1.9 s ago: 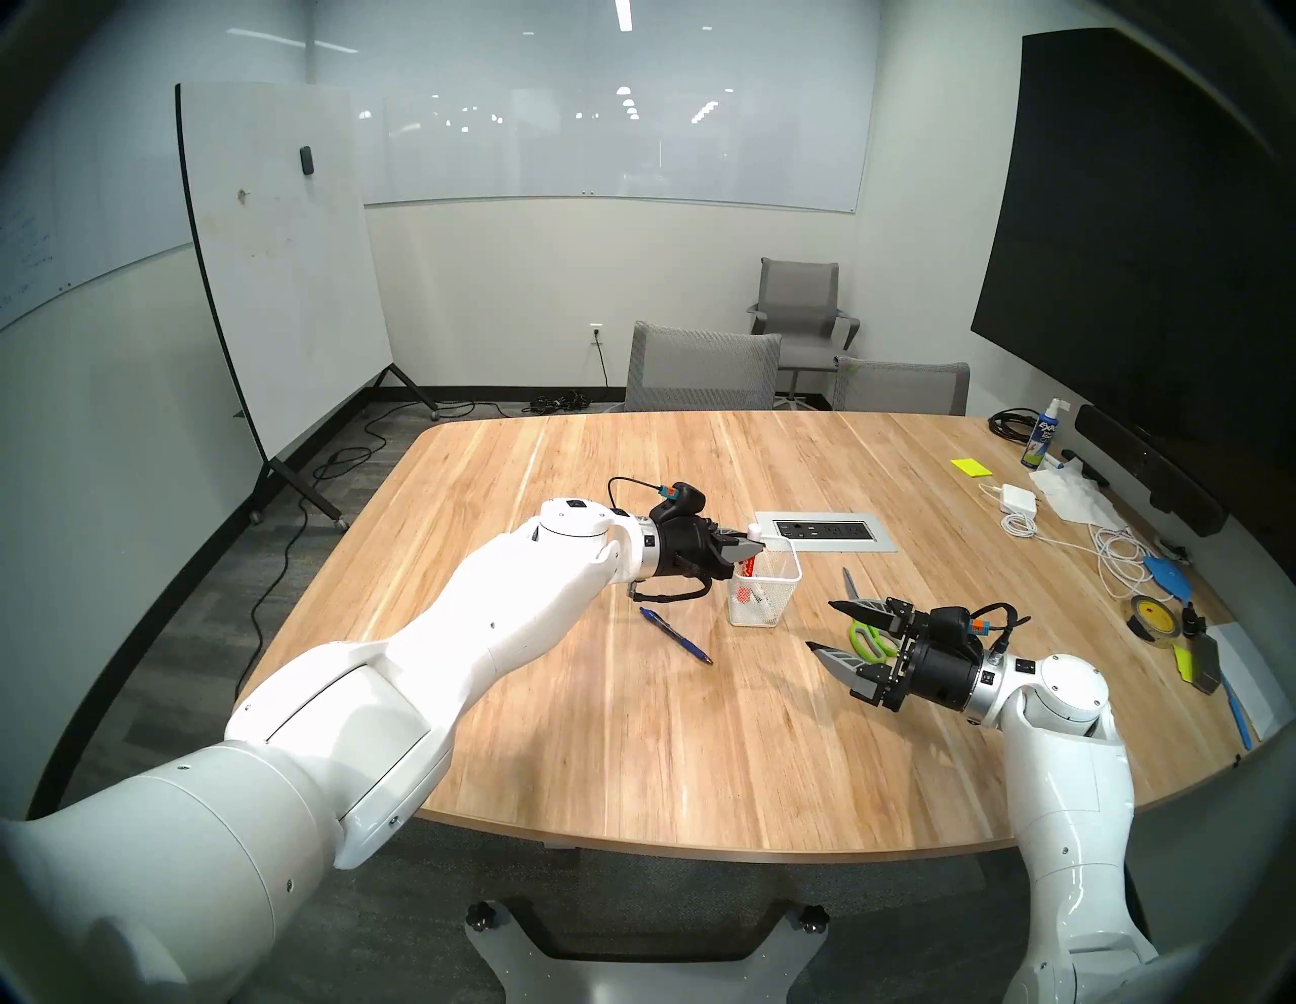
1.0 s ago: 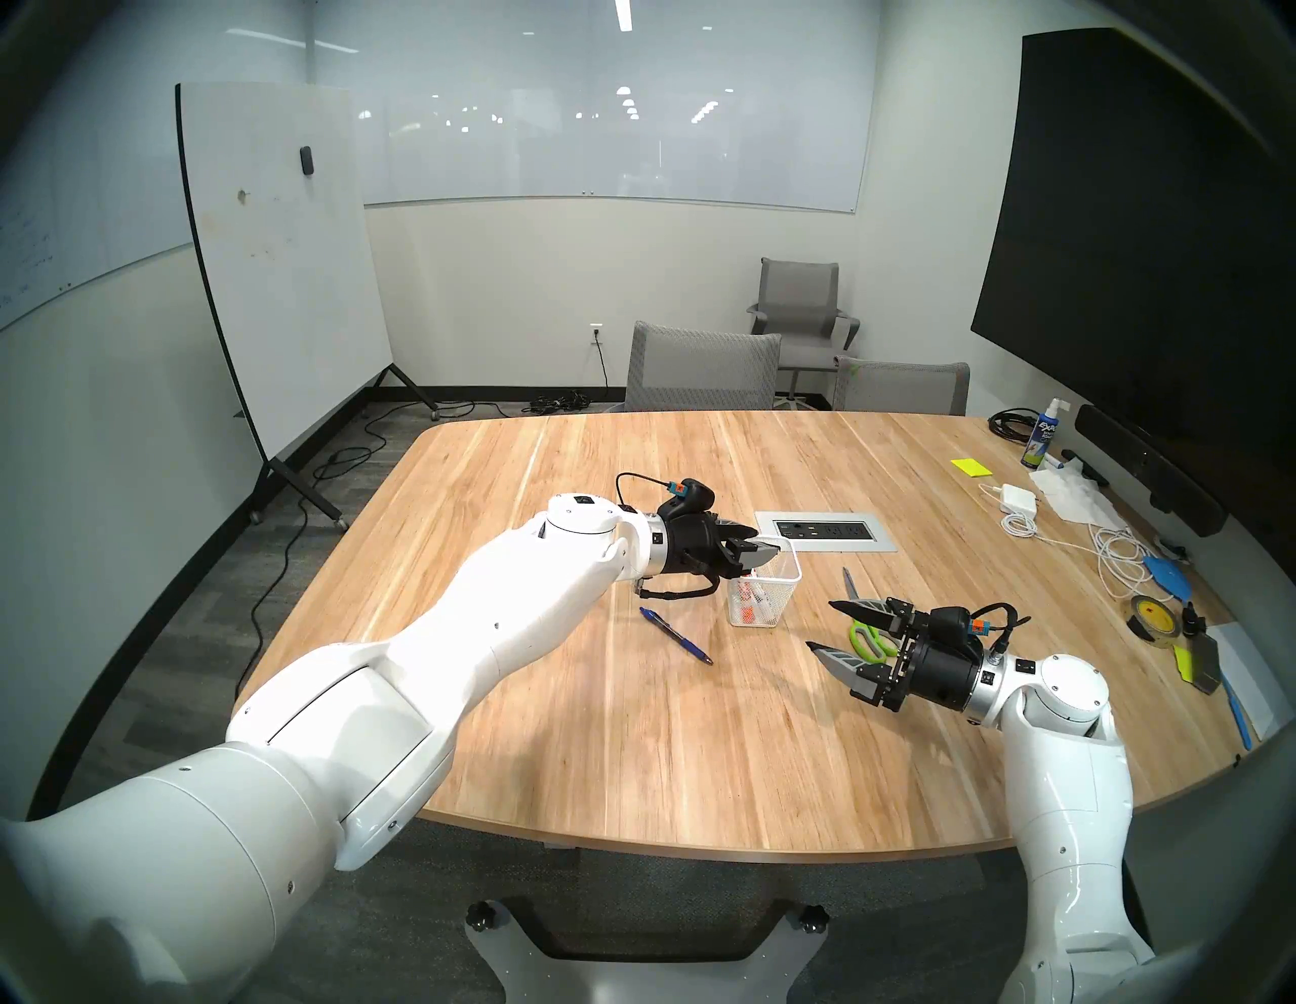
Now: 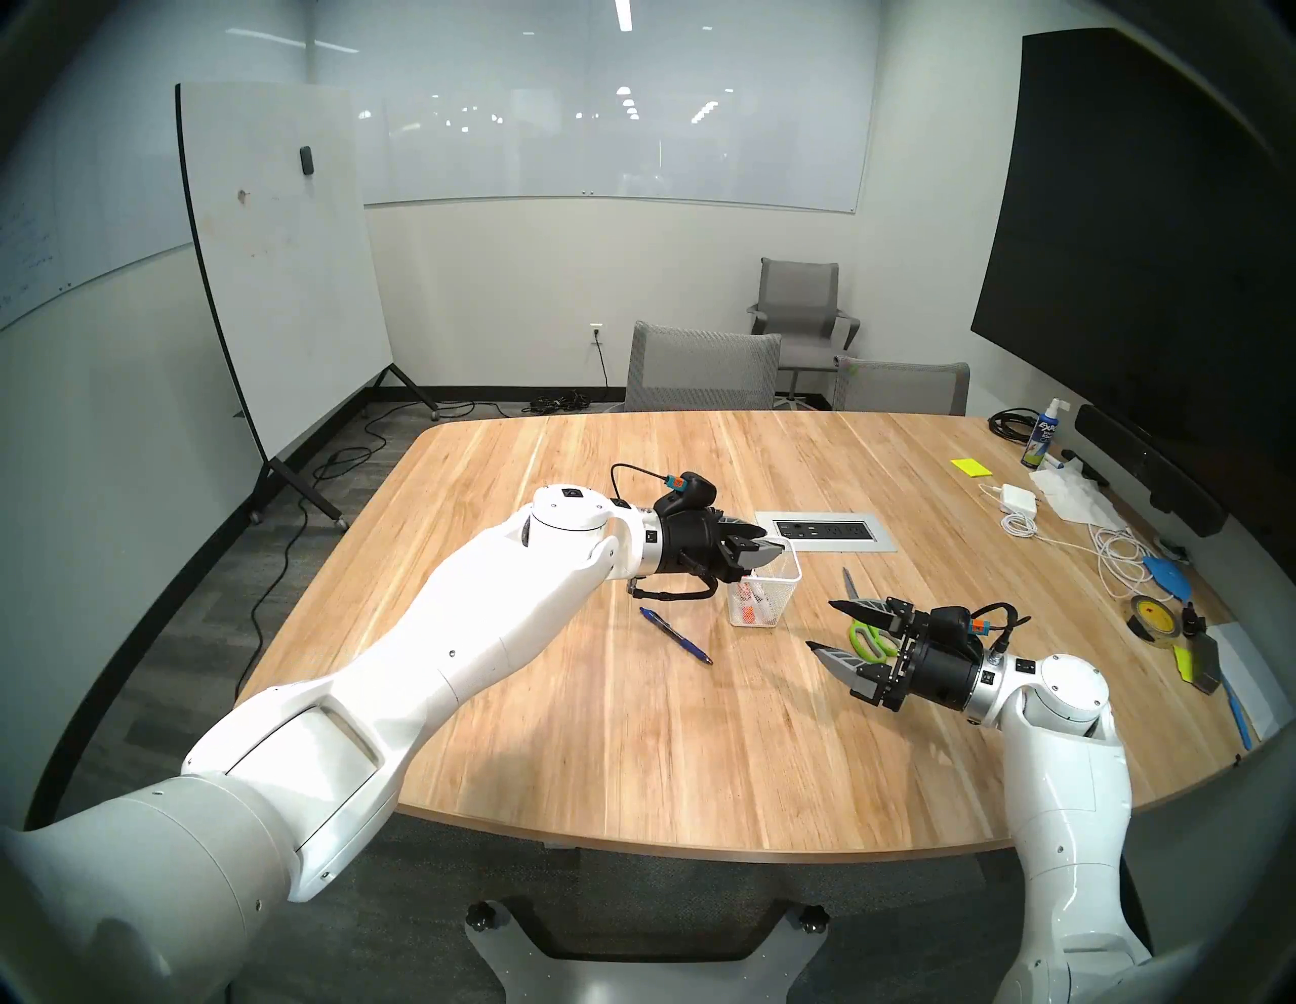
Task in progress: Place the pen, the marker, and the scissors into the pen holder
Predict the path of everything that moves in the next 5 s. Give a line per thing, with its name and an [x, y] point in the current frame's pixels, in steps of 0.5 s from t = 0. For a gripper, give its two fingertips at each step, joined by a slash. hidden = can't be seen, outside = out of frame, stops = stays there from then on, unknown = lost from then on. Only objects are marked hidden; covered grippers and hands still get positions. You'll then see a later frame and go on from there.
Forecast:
robot's left gripper: [766, 530]/[787, 548] [760, 547]/[778, 565] [744, 558]/[765, 580] [704, 585]/[728, 606] [682, 610]/[705, 624] [672, 603]/[721, 626] [668, 599]/[720, 615] [668, 617]/[721, 630] stops

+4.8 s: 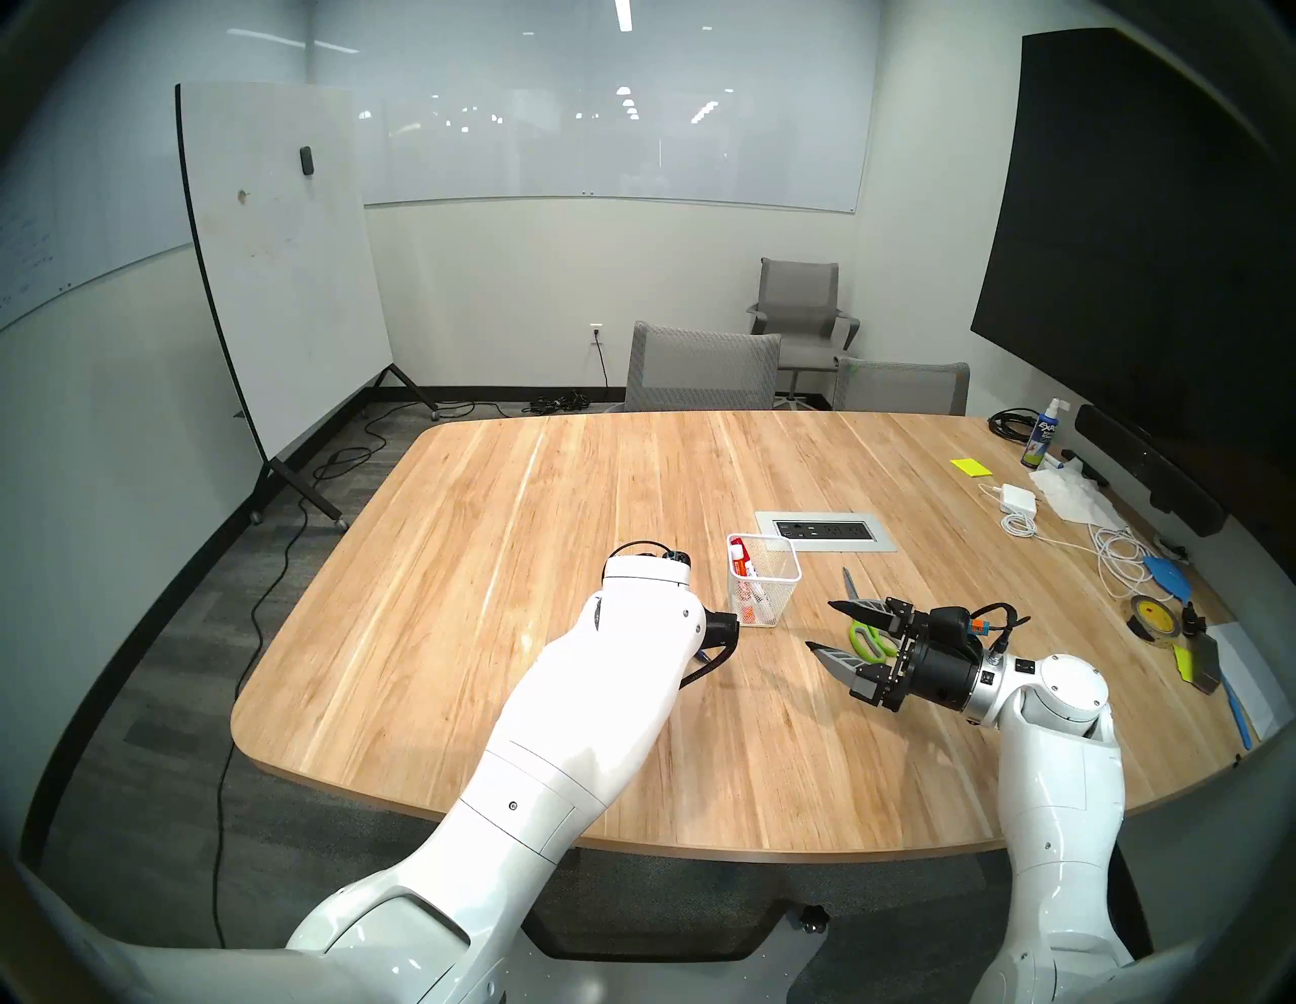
robot's left gripper: [663, 622]/[718, 626] [663, 627]/[718, 629] [659, 635]/[713, 635] [658, 637]/[712, 636] [671, 638]/[703, 637] [672, 640]/[704, 640] [671, 642]/[704, 641] [682, 642]/[692, 642] [684, 642]/[697, 642] [673, 640]/[680, 640] [674, 605]/[681, 605]

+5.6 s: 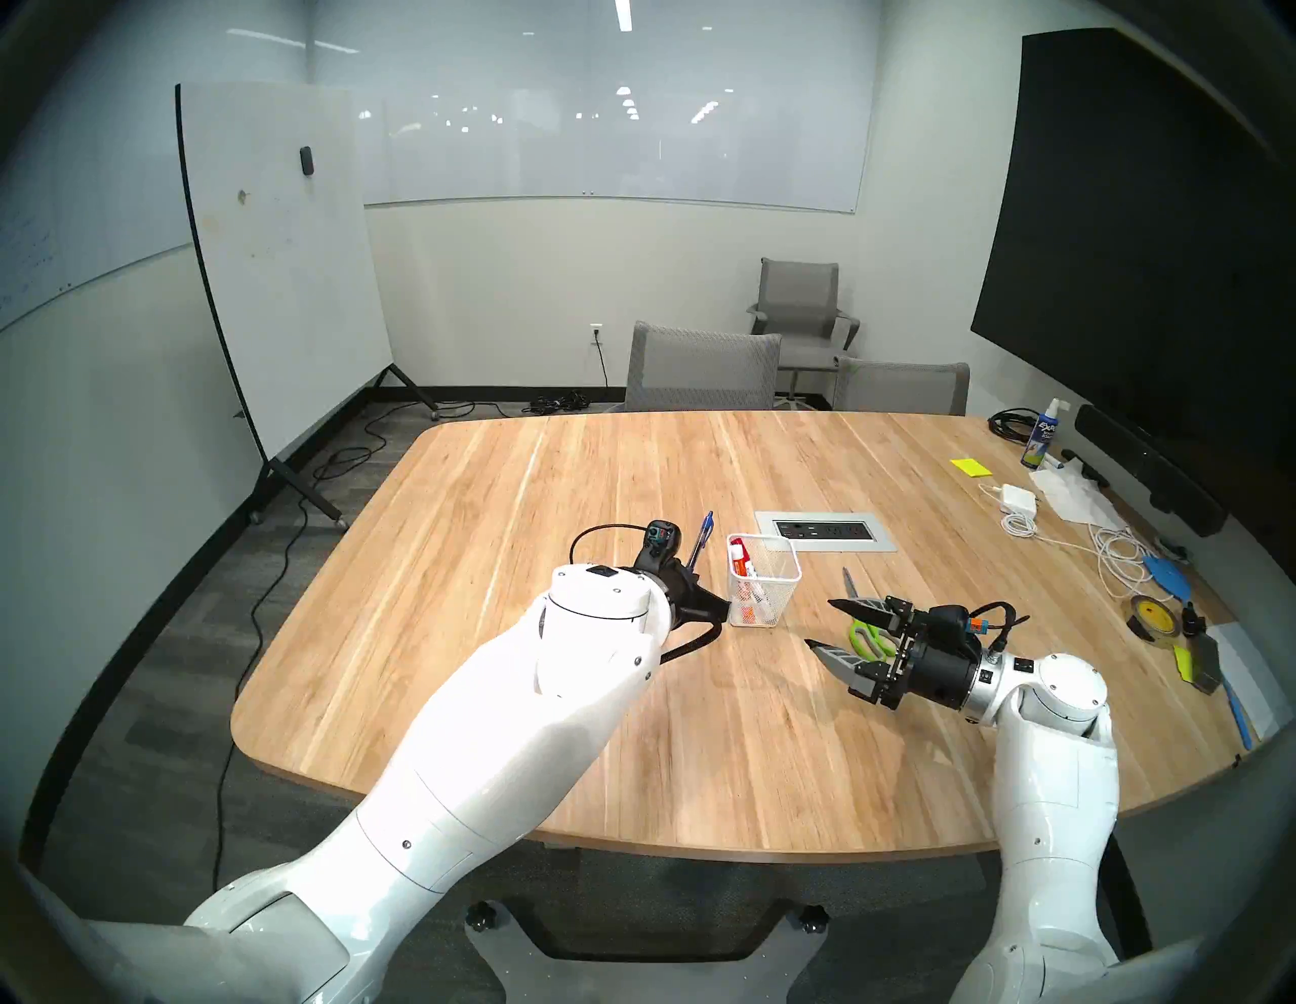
blue pen: [693, 557] [716, 557] [740, 558] [749, 574] [763, 588] [776, 591] [784, 591] [796, 594] [810, 602] stops
robot's left gripper: [687, 571]/[694, 573] [703, 571]/[710, 575] [719, 580]/[725, 585] [722, 594]/[727, 600] [738, 612]/[742, 618] [751, 608]/[755, 614] [757, 609]/[761, 615] [770, 615]/[774, 622] [781, 621]/[785, 628] [789, 634]/[793, 641] [793, 623]/[797, 630]
robot's right gripper: [831, 604]/[809, 642] [831, 604]/[809, 642] [831, 604]/[809, 642] [831, 603]/[810, 641] [829, 583]/[808, 618] [823, 569]/[806, 604] [827, 577]/[819, 619] [827, 582]/[823, 626] [829, 581]/[826, 625] [834, 578]/[831, 621] [837, 575]/[836, 614]

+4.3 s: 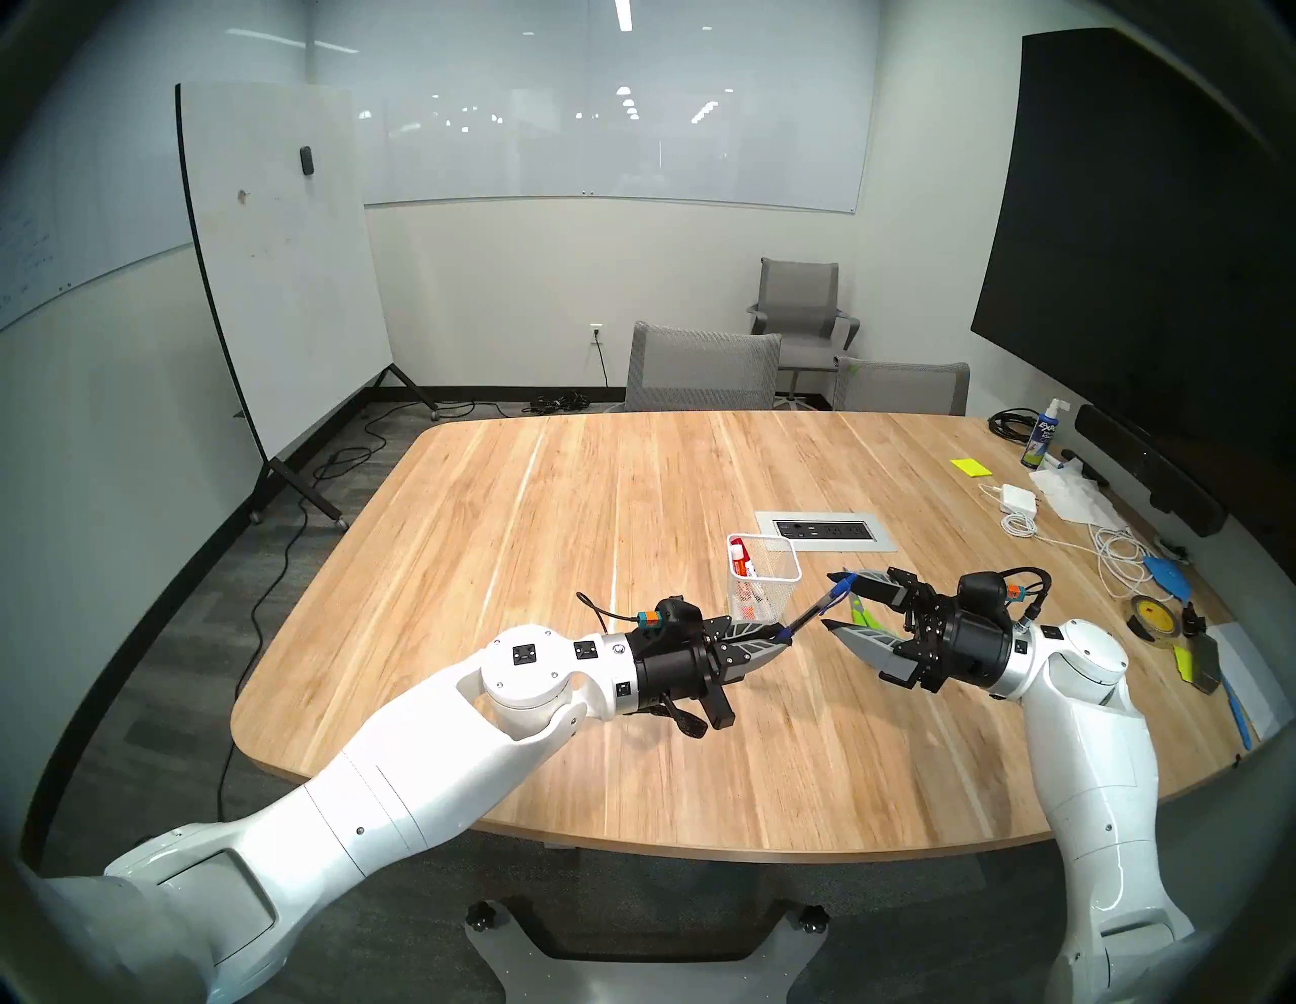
blue pen: [816, 609] [819, 605] [821, 601] [826, 603] [829, 605] [832, 604] [835, 600] stops
robot's left gripper: [786, 632]/[790, 639] [792, 626]/[796, 633] [794, 620]/[799, 627] [800, 623]/[805, 630] [804, 626]/[809, 633] [806, 625]/[810, 632] [814, 629]/[818, 635] [820, 631]/[824, 637] [810, 623]/[840, 668] [792, 628]/[828, 681] [752, 630]/[792, 683]
robot's right gripper: [831, 579]/[829, 623] [836, 576]/[835, 617] [836, 572]/[836, 609] [835, 566]/[834, 601] [833, 568]/[832, 595] [835, 576]/[834, 583] [832, 572]/[831, 574] [829, 571]/[828, 572] [830, 567]/[830, 568] stops

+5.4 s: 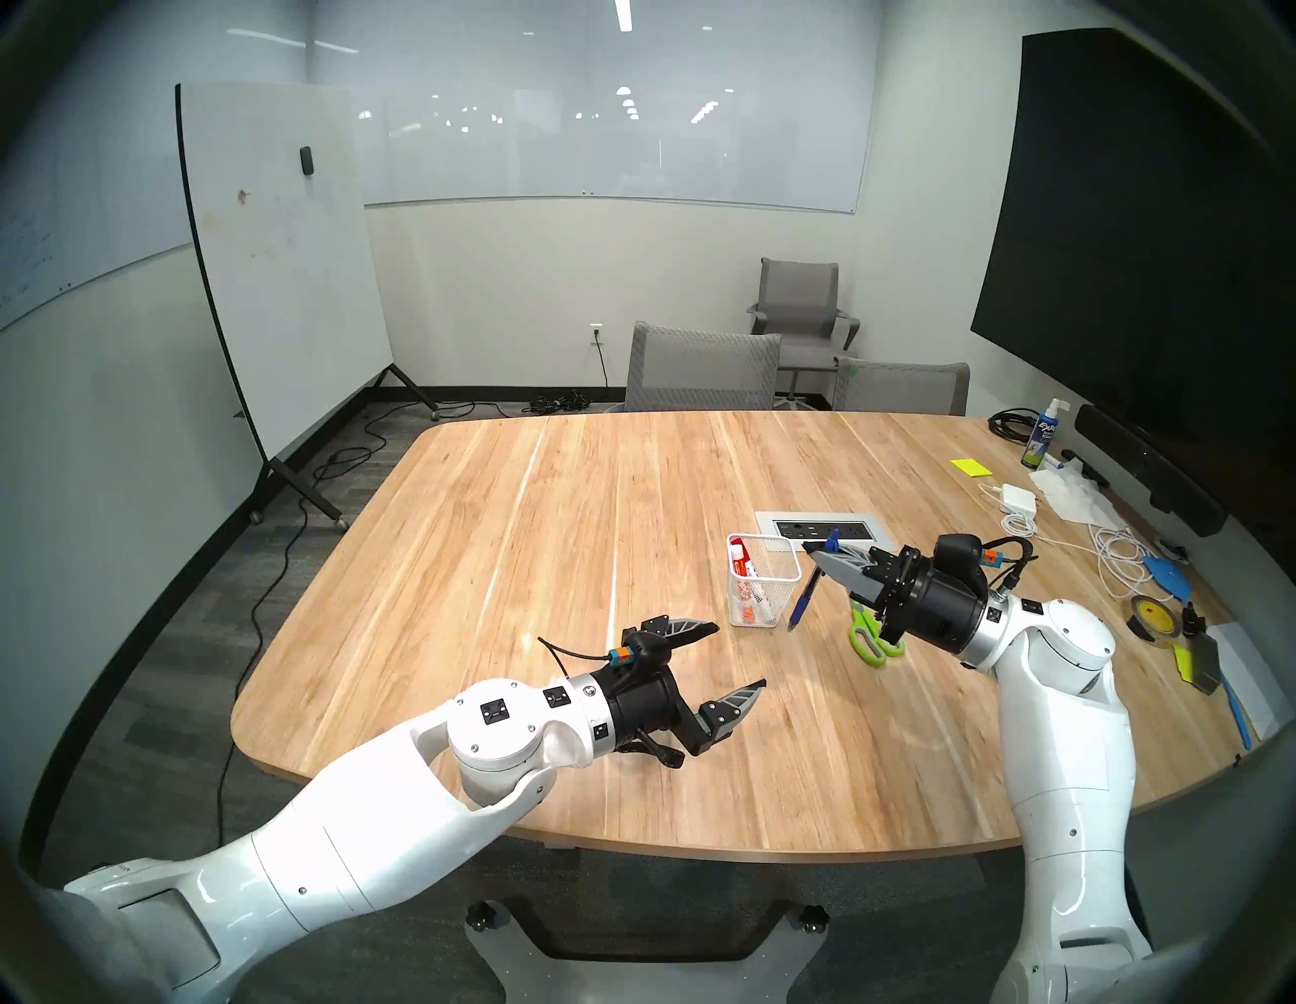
blue pen: [814, 579] [790, 545] [773, 524] [772, 521] [773, 525] [771, 541] [770, 557] [760, 570] stops
robot's left gripper: [719, 628]/[761, 677] [695, 629]/[739, 673] [682, 620]/[728, 659] [679, 616]/[725, 654] [678, 617]/[724, 656] [682, 616]/[728, 656] [684, 615]/[729, 655] stops
robot's right gripper: [807, 547]/[806, 548] [780, 513]/[779, 514] [764, 492]/[763, 493] [765, 484]/[764, 485] [764, 491]/[762, 492] [762, 513]/[760, 513] [758, 528]/[757, 529] [754, 538]/[753, 539] [760, 535]/[743, 548] [769, 522]/[754, 534] [810, 509]/[793, 520]

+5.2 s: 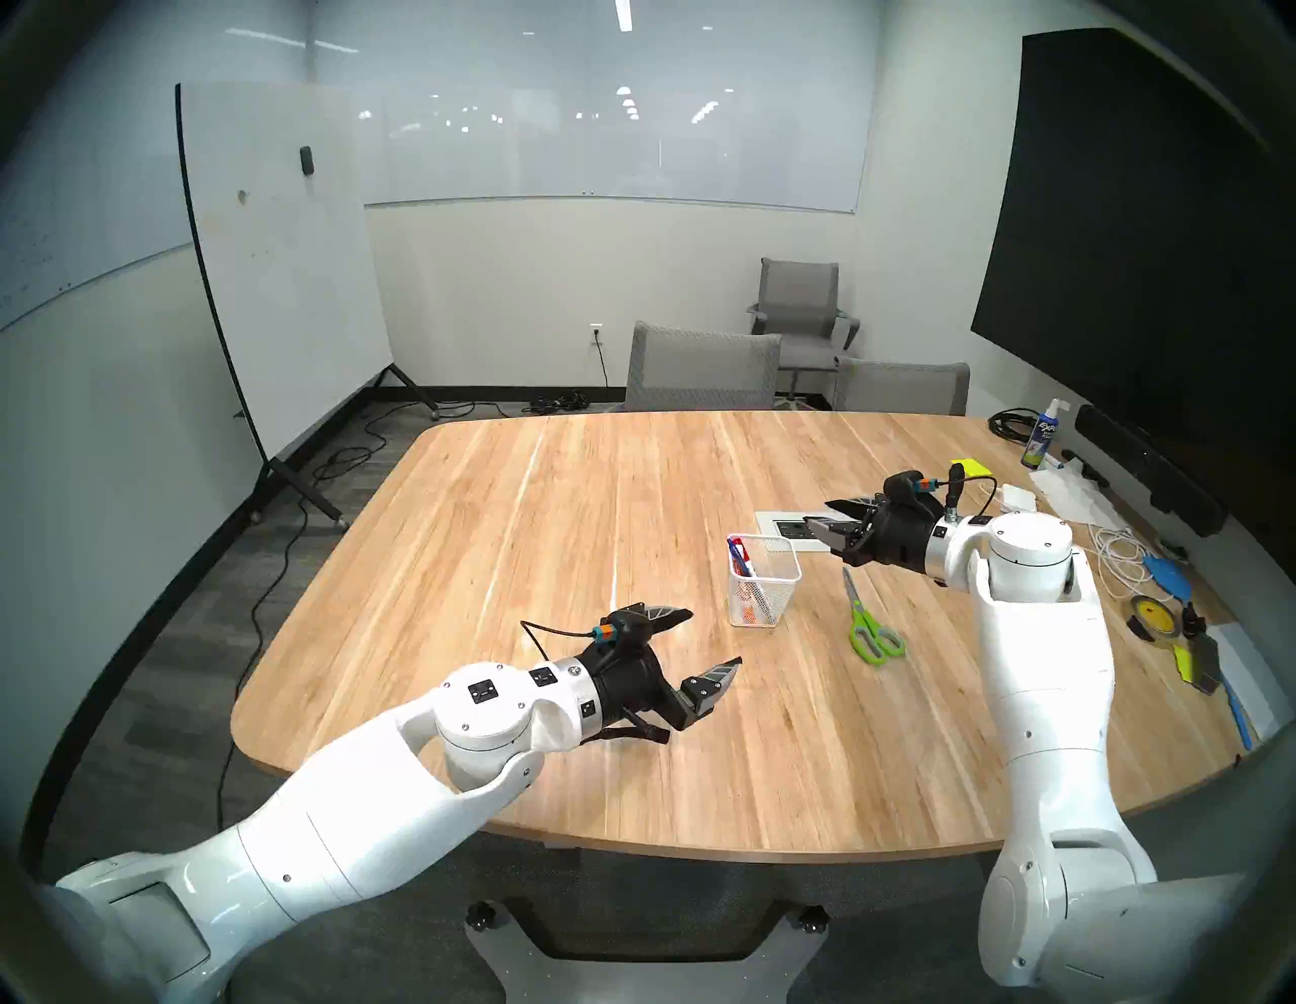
robot's right gripper: [828, 507]/[811, 518] [867, 512]/[831, 530] [871, 525]/[835, 545] [886, 559]/[848, 577] [888, 577]/[851, 593] [894, 601]/[856, 617] [895, 608]/[858, 624] [884, 612]/[848, 628] [878, 611]/[840, 627] stops

